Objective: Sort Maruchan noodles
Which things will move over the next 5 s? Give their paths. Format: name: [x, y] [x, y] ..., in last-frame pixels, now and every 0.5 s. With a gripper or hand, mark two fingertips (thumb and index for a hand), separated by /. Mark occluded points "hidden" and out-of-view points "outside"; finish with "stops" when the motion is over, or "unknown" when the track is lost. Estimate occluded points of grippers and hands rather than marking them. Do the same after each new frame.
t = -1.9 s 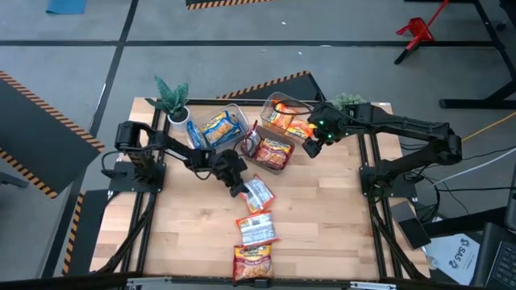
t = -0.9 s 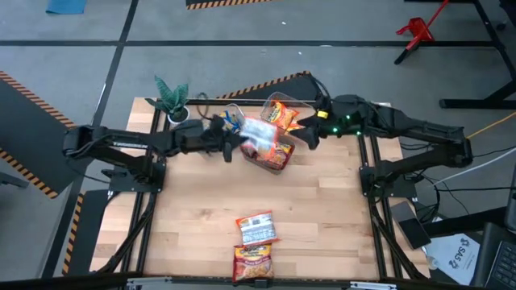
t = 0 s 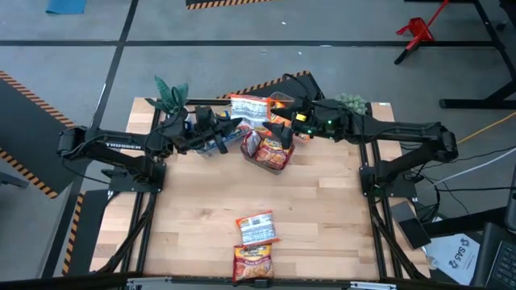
orange Maruchan noodle packet: [250, 113] [249, 102] [266, 101] [276, 102] [282, 105] [285, 108] [288, 111] stops
robot's left gripper: [242, 117]/[242, 118] [237, 105]/[237, 106] [262, 94]/[262, 95] [276, 97]/[276, 98] [285, 100]/[285, 101] [281, 96]/[281, 97] [282, 99]/[281, 102] [280, 86]/[279, 90] [252, 60]/[257, 66] [233, 65]/[237, 71] [234, 68]/[238, 74]
robot's right gripper: [264, 122]/[271, 111] [287, 116]/[294, 104] [301, 113]/[309, 102] [302, 116]/[309, 105] [302, 117]/[310, 106] [302, 118]/[310, 107] [302, 120]/[309, 109] [304, 124]/[313, 113] [294, 121]/[306, 113] [294, 115]/[306, 109] [295, 114]/[306, 108]

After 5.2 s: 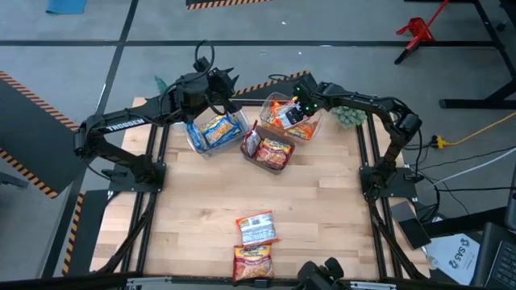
hand on the left: outside outside outside outside outside outside outside [235, 283]/[229, 270] [235, 284]/[233, 278] [235, 288]/[234, 280] [232, 285]/[231, 273]
robot's left gripper: [233, 68]/[238, 74] [233, 69]/[238, 75] [233, 69]/[238, 75] [233, 72]/[237, 78] [235, 76]/[239, 82] [258, 105]/[259, 111] [272, 120]/[272, 126] [270, 110]/[270, 116] [274, 95]/[275, 101] [274, 103]/[276, 109] [268, 95]/[272, 109]
robot's right gripper: [294, 117]/[302, 112] [299, 114]/[300, 114] [299, 97]/[299, 97] [288, 104]/[288, 104] [274, 132]/[276, 127] [295, 130]/[302, 120] [320, 126]/[329, 117] [320, 127]/[329, 118] [320, 127]/[329, 118] [320, 127]/[329, 119] [318, 123]/[327, 115]

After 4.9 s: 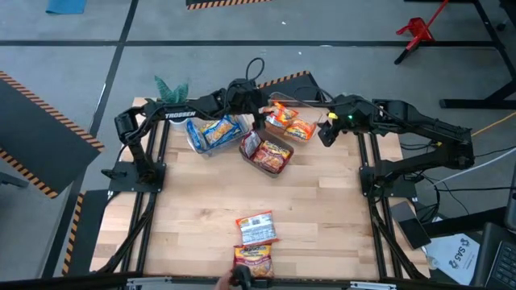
hand on the left: [231, 285]/[231, 273] [232, 283]/[231, 271] [238, 277]/[235, 266] [249, 271]/[245, 264] [247, 276]/[247, 262] [246, 279]/[247, 264] [248, 277]/[252, 261] [248, 278]/[252, 263] [248, 279]/[253, 266] [248, 280]/[254, 268] [242, 282]/[247, 270]
robot's left gripper: [271, 99]/[274, 112] [263, 83]/[269, 98] [267, 99]/[268, 114] [275, 104]/[272, 118] [274, 110]/[270, 124] [273, 109]/[269, 123] [280, 94]/[278, 106] [281, 108]/[280, 115] [273, 121]/[272, 124] [280, 106]/[279, 110] [273, 115]/[272, 118]
robot's right gripper: [318, 124]/[327, 116] [319, 121]/[328, 113] [319, 121]/[328, 113] [319, 120]/[329, 113] [319, 120]/[329, 113] [320, 119]/[330, 112] [320, 118]/[331, 111] [320, 118]/[330, 111] [320, 118]/[330, 111] [314, 121]/[324, 114] [291, 127]/[298, 119]

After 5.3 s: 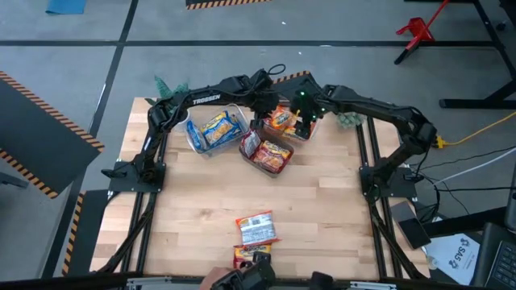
orange Maruchan noodle packet: [281, 118] [279, 118] [277, 117] [275, 116] [272, 118] [266, 118] [263, 116] stops
orange Maruchan noodle packet: [298, 129] [296, 128] [295, 125] [294, 122] [291, 125] [288, 123] [286, 121] stops
clear container of orange packets: [290, 118] [288, 118] [286, 117] [283, 115] [280, 117] [276, 116] [274, 115] stops
hand on the left: [238, 283]/[244, 271] [238, 283]/[244, 271] [238, 283]/[244, 271] [239, 283]/[245, 270] [238, 279]/[245, 263] [237, 279]/[243, 263] [233, 277]/[238, 261] [230, 277]/[234, 261] [233, 282]/[236, 270] [229, 286]/[233, 275] [224, 279]/[228, 262]
robot's left gripper: [272, 114]/[271, 118] [272, 114]/[271, 118] [272, 114]/[271, 118] [271, 118]/[271, 122] [272, 109]/[272, 112] [269, 110]/[269, 114] [271, 111]/[270, 114] [263, 99]/[264, 103] [263, 101]/[264, 104] [261, 108]/[262, 116] [259, 111]/[260, 119]
robot's right gripper: [294, 127]/[297, 118] [287, 126]/[289, 116] [284, 122]/[287, 112] [283, 119]/[287, 109] [280, 125]/[284, 116] [272, 125]/[274, 115] [276, 118]/[277, 117] [281, 112]/[281, 112] [280, 119]/[280, 119] stops

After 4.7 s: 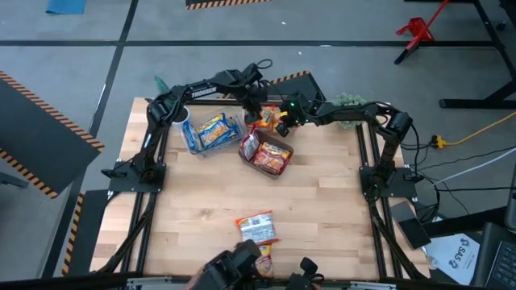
orange Maruchan noodle packet: [260, 117] [261, 116] [262, 114] [262, 114] [262, 115] [262, 115] [263, 116] [266, 116] [271, 115] [276, 115] [278, 115]
orange Maruchan noodle packet: [285, 119] [285, 119] [285, 119] [285, 119] [285, 119] [285, 119] [287, 120] [291, 121] [296, 122] [300, 123] [302, 123]
clear container of orange packets: [272, 114] [272, 114] [272, 114] [272, 114] [272, 114] [272, 114] [275, 114] [279, 114] [284, 115] [288, 115] [290, 115]
hand on the left: [222, 284]/[225, 268] [226, 276]/[230, 259] [228, 276]/[234, 258] [231, 275]/[235, 258] [231, 278]/[235, 260] [231, 280]/[235, 262] [229, 281]/[234, 264] [228, 281]/[233, 263] [227, 280]/[233, 263] outside outside
robot's left gripper: [262, 111]/[262, 119] [260, 112]/[260, 117] [262, 104]/[262, 104] [264, 105]/[264, 106] [263, 112]/[263, 118] [268, 99]/[270, 106] [262, 116]/[262, 121] [266, 101]/[268, 107] [268, 88]/[270, 94] [247, 94]/[248, 100] [213, 155]/[213, 162]
robot's right gripper: [280, 121]/[280, 121] [280, 121]/[280, 120] [281, 120]/[281, 120] [281, 120]/[281, 120] [282, 120]/[282, 120] [281, 121]/[282, 121] [282, 120]/[282, 120] [287, 107]/[287, 107] [298, 110]/[298, 110] [298, 107]/[298, 107] [316, 165]/[316, 164]

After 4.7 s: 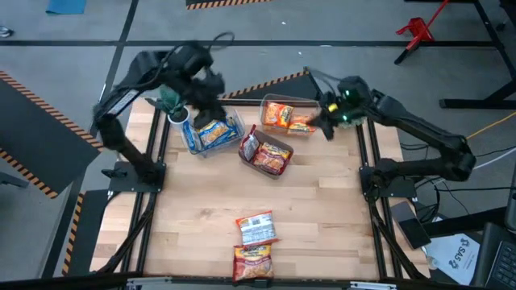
robot's left gripper: [227, 114]/[227, 120] [213, 180]/[214, 189] [223, 210]/[224, 218] [232, 212]/[235, 219] [237, 214]/[244, 222] [237, 217]/[244, 225] [243, 224]/[249, 230] stops
robot's right gripper: [305, 124]/[305, 124] [319, 182]/[319, 177] [308, 198]/[316, 189] [288, 214]/[295, 205] [278, 217]/[287, 210] [269, 225]/[277, 220] [265, 223]/[274, 218] [254, 212]/[262, 206] [269, 219]/[276, 211] [280, 237]/[288, 228] [264, 226]/[271, 218]

